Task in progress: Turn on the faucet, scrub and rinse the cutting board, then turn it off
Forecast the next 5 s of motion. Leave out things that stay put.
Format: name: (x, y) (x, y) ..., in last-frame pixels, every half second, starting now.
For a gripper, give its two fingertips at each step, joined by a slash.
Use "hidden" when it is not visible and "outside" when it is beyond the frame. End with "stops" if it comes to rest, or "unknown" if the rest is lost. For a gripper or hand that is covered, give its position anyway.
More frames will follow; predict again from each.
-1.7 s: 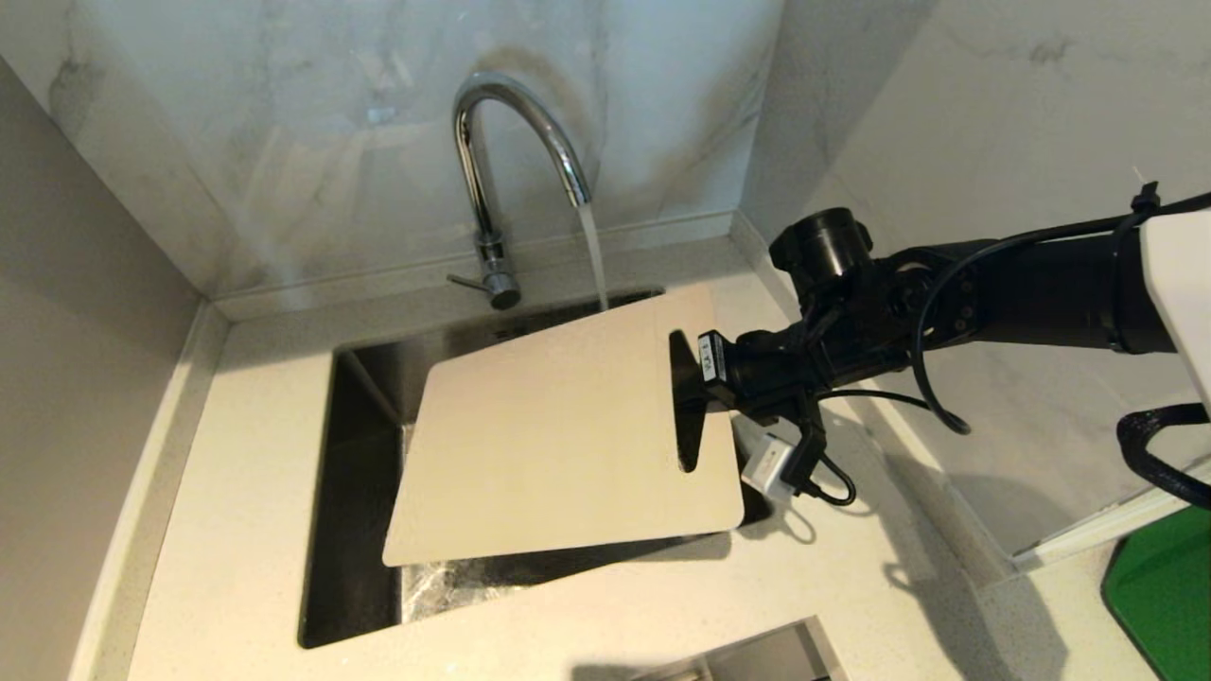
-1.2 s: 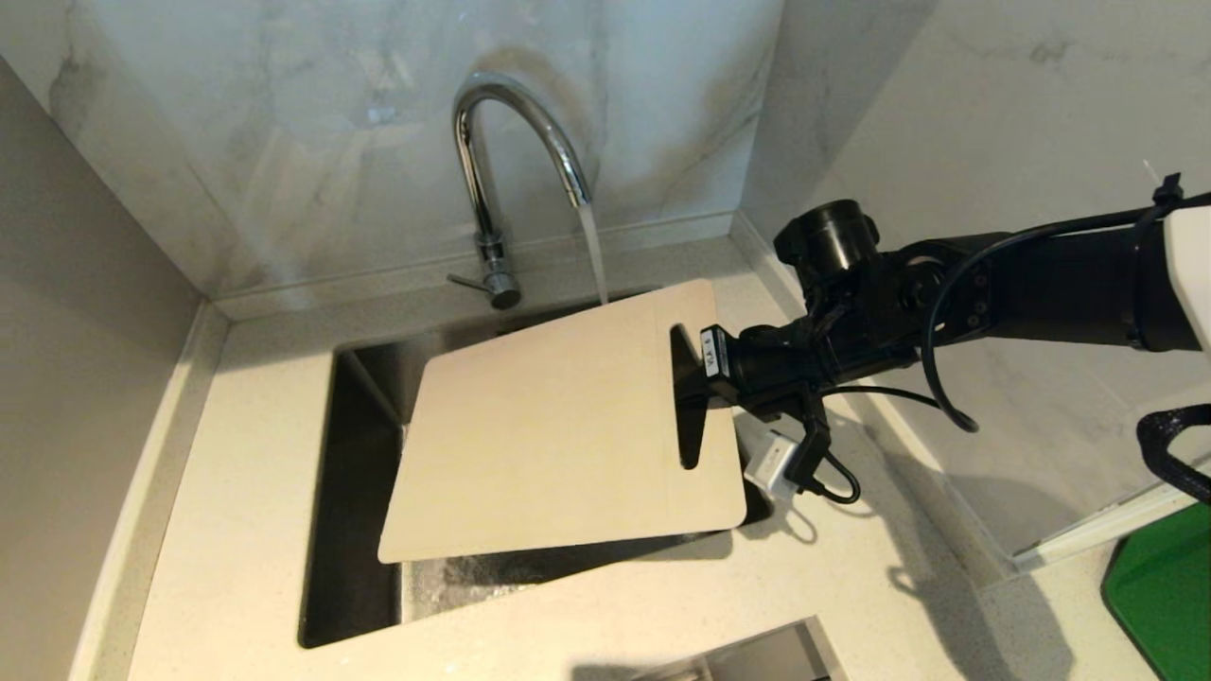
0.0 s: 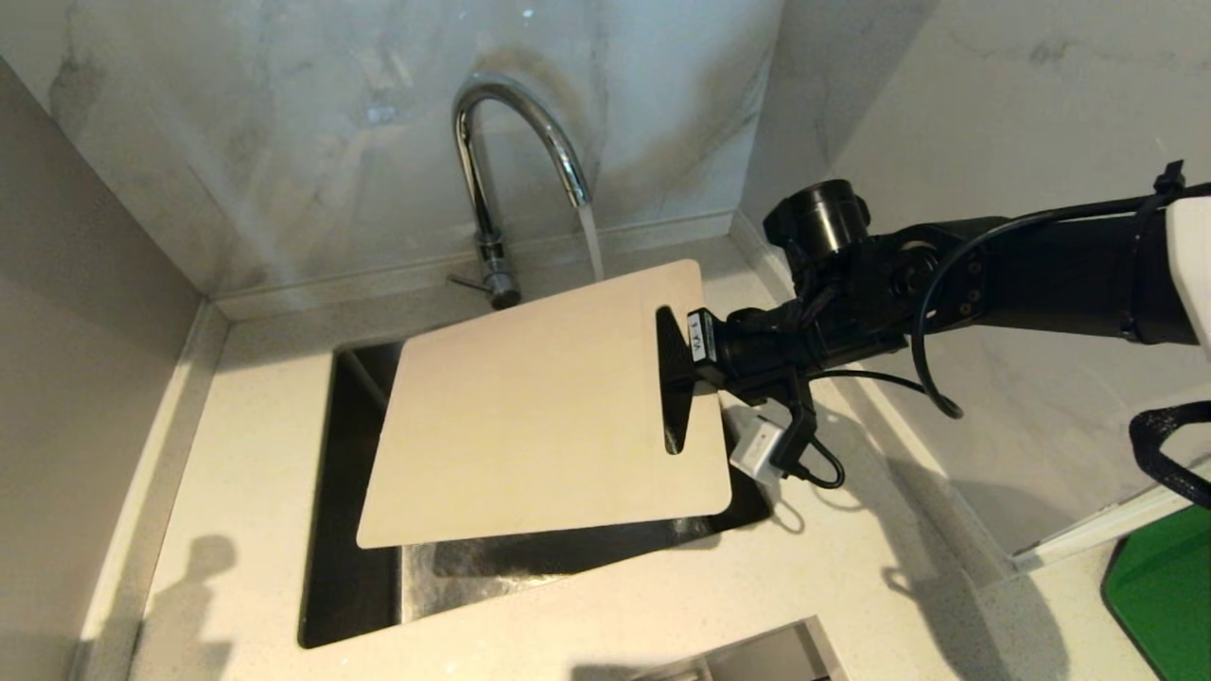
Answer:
beige cutting board: (543, 412) (540, 411) (538, 409) (534, 407) (520, 410) (493, 418) (480, 418) (465, 426) (466, 433) (478, 443) (489, 449)
yellow and green sponge: hidden hidden hidden (39, 321) (195, 277) (355, 277) (477, 288) (531, 306) (530, 306) (498, 331) (437, 359)
robot's left gripper: outside outside outside (21, 338)/(23, 338) (200, 276)/(201, 275) (353, 279)/(355, 278) (480, 278)/(481, 277) (533, 309)/(533, 308) (522, 309)/(523, 308) (494, 335)/(495, 334) (425, 372)/(426, 371)
robot's right gripper: (653, 389)/(648, 386) (650, 390)/(644, 386) (650, 388)/(644, 384) (648, 384)/(642, 381) (635, 384)/(629, 381) (610, 390)/(603, 387) (601, 390)/(594, 386) (586, 397)/(578, 393) (587, 404)/(580, 401) stops

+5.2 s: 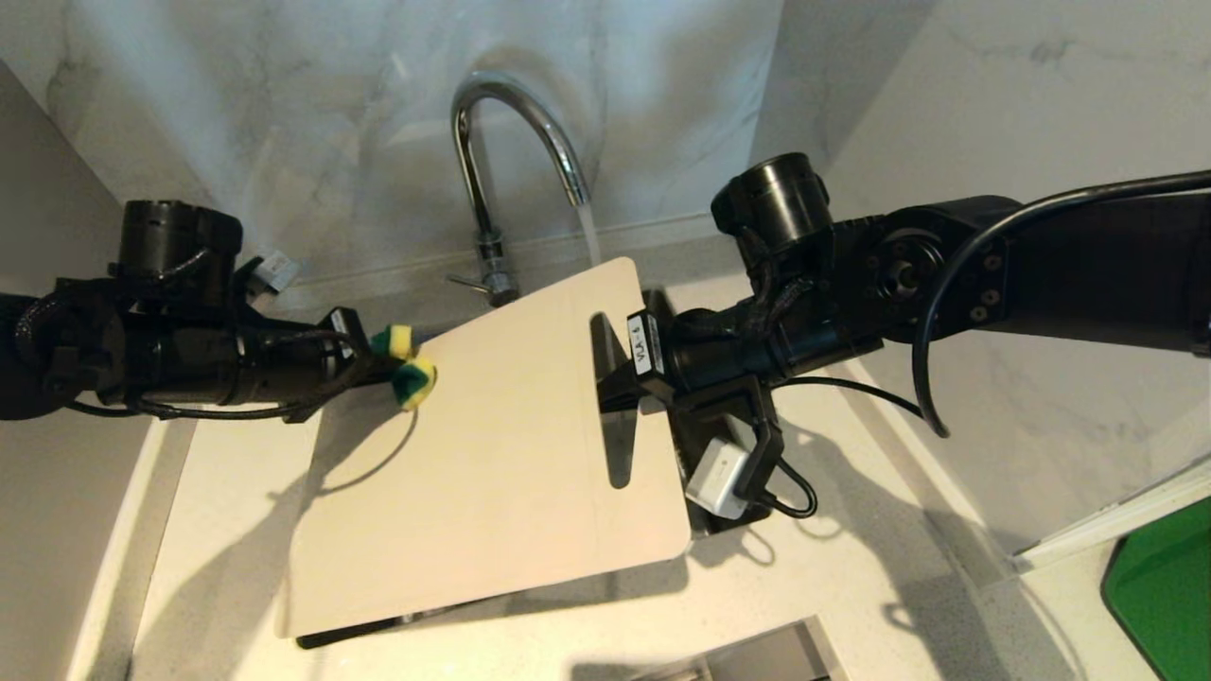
beige cutting board: (492, 450) (497, 455) (494, 454) (488, 448) (489, 440) (491, 431) (501, 433) (512, 437) (512, 439) (500, 432) (490, 422)
yellow and green sponge: (405, 367) (348, 406) (314, 409) (378, 352) (441, 370) (499, 408) (454, 448) (383, 487) (327, 511) (306, 478) (383, 416)
robot's left gripper: (398, 375)/(399, 374) (341, 415)/(341, 414) (304, 415)/(304, 414) (366, 358)/(366, 357) (490, 323)/(491, 322) (508, 414)/(509, 413) (451, 451)/(453, 450) (375, 491)/(376, 490) (317, 517)/(318, 516) (303, 493)/(304, 492) (367, 384)/(367, 383)
robot's right gripper: (589, 405)/(583, 402) (593, 405)/(586, 402) (597, 408)/(591, 405) (599, 406)/(592, 403) (597, 406)/(590, 402) (598, 392)/(592, 388) (601, 389)/(595, 386) stops

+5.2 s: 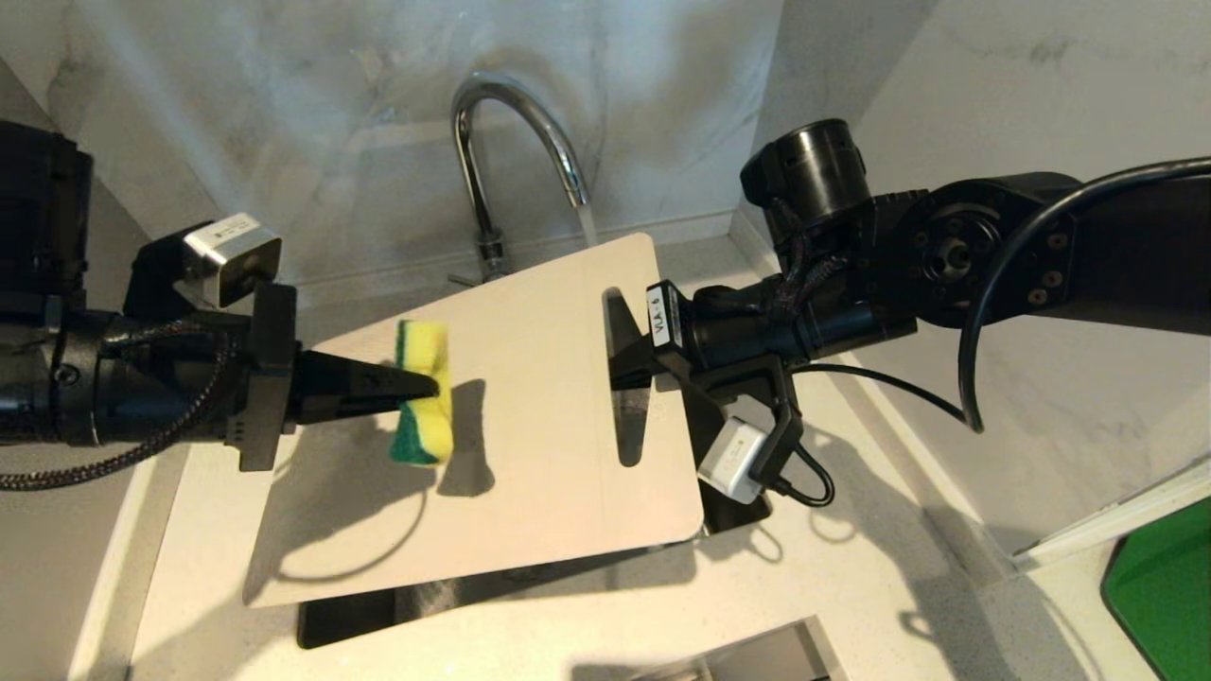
beige cutting board: (486, 418) (492, 413) (513, 417) (517, 417) (519, 416) (510, 415) (498, 418) (494, 416) (524, 443) (556, 446) (552, 443)
yellow and green sponge: (422, 392) (471, 507) (437, 534) (359, 563) (306, 562) (329, 452) (435, 276) (597, 302) (577, 322) (512, 403) (424, 446)
robot's left gripper: (427, 401)/(427, 400) (473, 516)/(474, 515) (435, 538)/(436, 538) (353, 568)/(354, 568) (297, 577)/(298, 577) (295, 440)/(296, 439) (437, 285)/(438, 284) (600, 310)/(601, 309) (570, 339)/(571, 338) (510, 415)/(511, 414) (420, 454)/(421, 453)

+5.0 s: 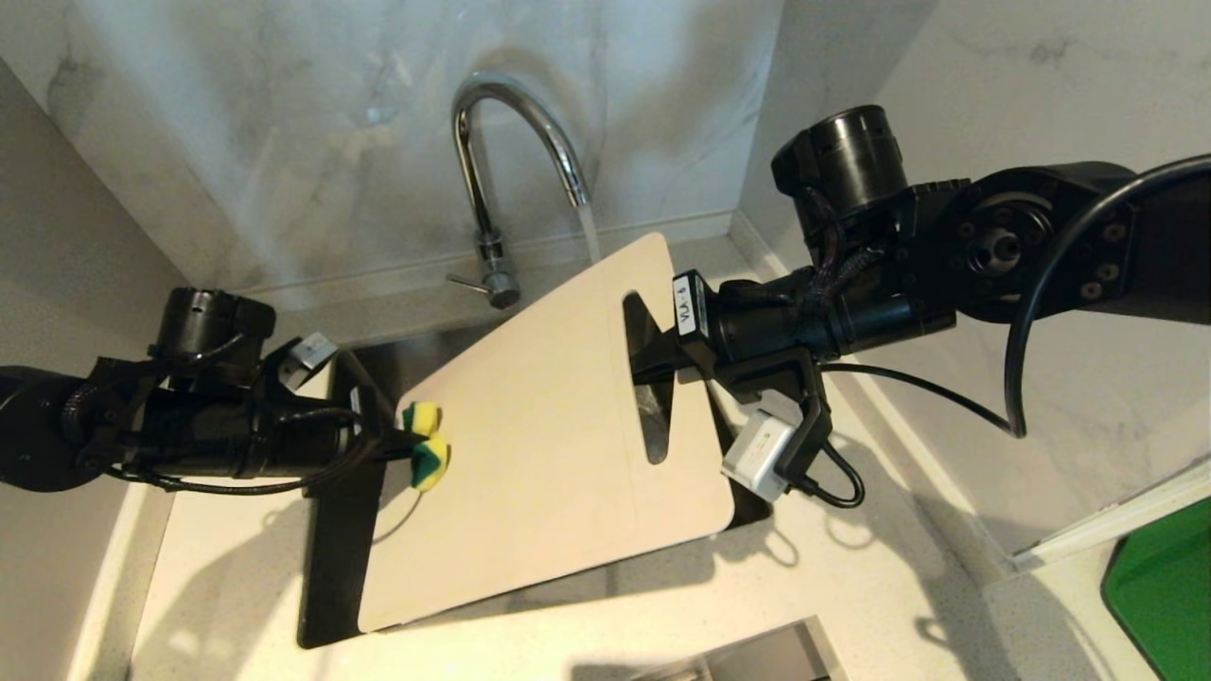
beige cutting board: (552, 443) (547, 440) (541, 429) (526, 422) (525, 422) (532, 424) (538, 427) (532, 423) (524, 415) (536, 392) (541, 350)
yellow and green sponge: (424, 446) (375, 466) (348, 454) (396, 410) (395, 431) (369, 484) (342, 538) (306, 531) (257, 492) (217, 486) (211, 484)
robot's left gripper: (420, 454)/(421, 453) (370, 475)/(371, 474) (349, 458)/(350, 457) (389, 396)/(390, 395) (446, 463)/(447, 462) (397, 517)/(398, 516) (340, 548)/(341, 547) (298, 556)/(299, 555) (257, 493)/(258, 492) (206, 487)/(207, 486) (209, 488)/(210, 488)
robot's right gripper: (618, 374)/(614, 370) (625, 369)/(620, 365) (629, 365)/(624, 361) (633, 362)/(628, 357) (635, 361)/(630, 356) (635, 364)/(630, 360) (637, 365)/(631, 361) (640, 366)/(635, 362) (642, 360)/(636, 355) (654, 341)/(649, 336) (696, 310)/(691, 304)

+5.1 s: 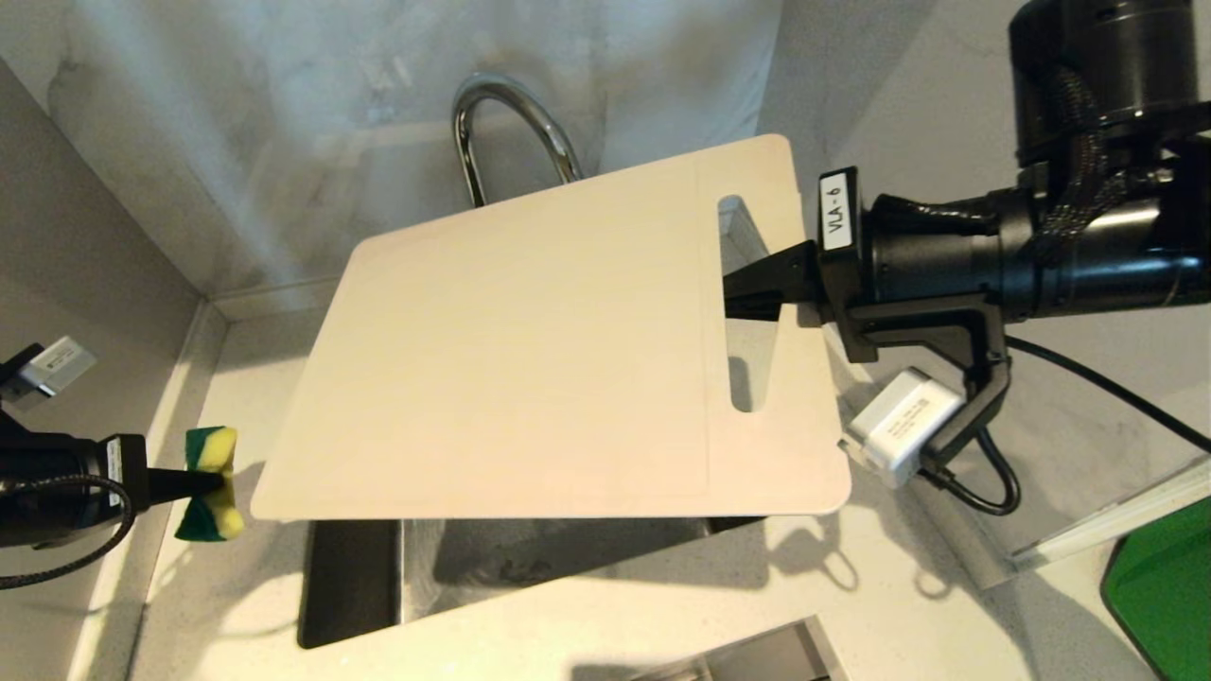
beige cutting board: (541, 344) (581, 310) (621, 283) (665, 262) (756, 159) (837, 46) (855, 47) (890, 87) (893, 151) (880, 199) (867, 247)
yellow and green sponge: (210, 484) (215, 487) (223, 484) (235, 475) (237, 477) (237, 477) (238, 477) (238, 480) stops
robot's left gripper: (210, 488)/(211, 488) (212, 490)/(213, 489) (223, 485)/(224, 484) (234, 479)/(235, 479) (235, 481)/(236, 480) stops
robot's right gripper: (709, 302)/(704, 295) (792, 228)/(788, 216) (787, 254)/(784, 243) (839, 240)/(836, 229) (918, 162)/(920, 147) (979, 124)/(985, 108) (987, 153)/(994, 136) (1005, 161)/(1012, 144) (990, 217)/(995, 203) (975, 241)/(980, 227) (953, 301)/(957, 288)

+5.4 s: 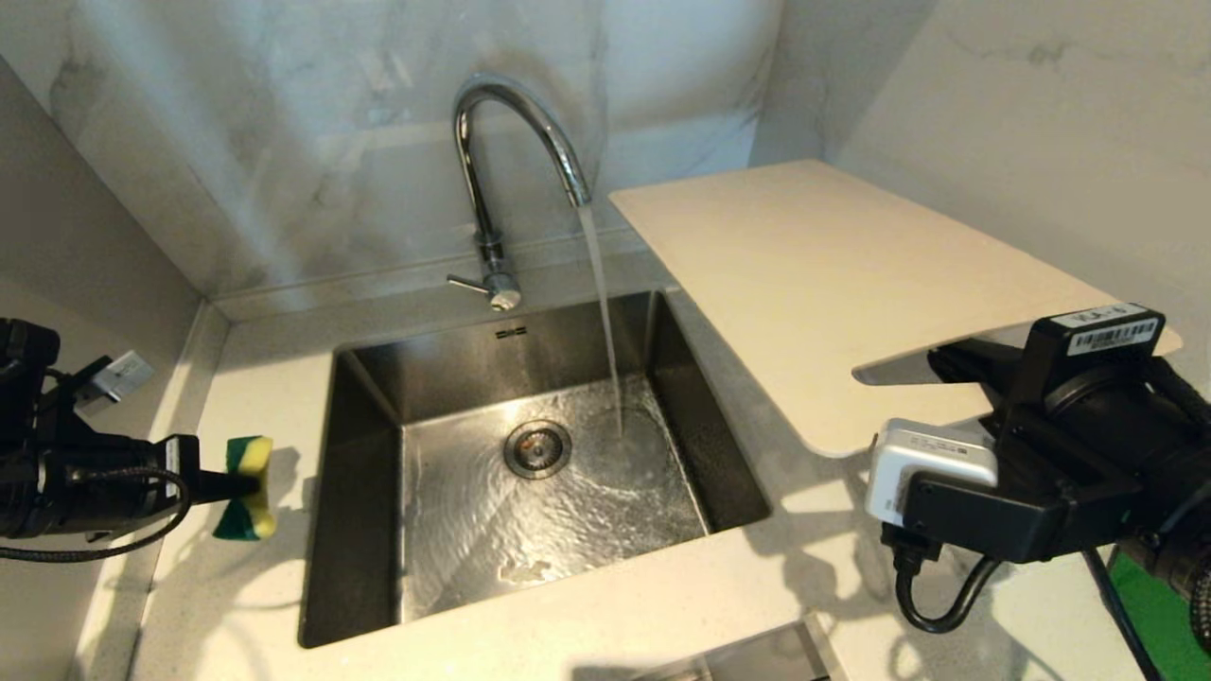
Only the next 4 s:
beige cutting board: (857, 286) (861, 358) (863, 390) (860, 414) (836, 423) (833, 461) (835, 486) (820, 508) (806, 524)
yellow and green sponge: (246, 488) (251, 492) (259, 494) (265, 496) (267, 496) (273, 499) (278, 503) (285, 506) (291, 507)
robot's left gripper: (246, 492)/(247, 491) (250, 495)/(252, 495) (258, 495)/(260, 494) (264, 499)/(265, 498) (265, 500)/(266, 500) (270, 502)/(272, 501) (276, 507)/(277, 507) (281, 509)/(282, 508) (296, 509)/(297, 508)
robot's right gripper: (937, 357)/(940, 346) (926, 424)/(927, 413) (923, 458)/(923, 448) (914, 473)/(913, 463) (884, 484)/(883, 475) (882, 525)/(881, 516) (894, 569)/(893, 558) (873, 624)/(871, 611) outside/(869, 668)

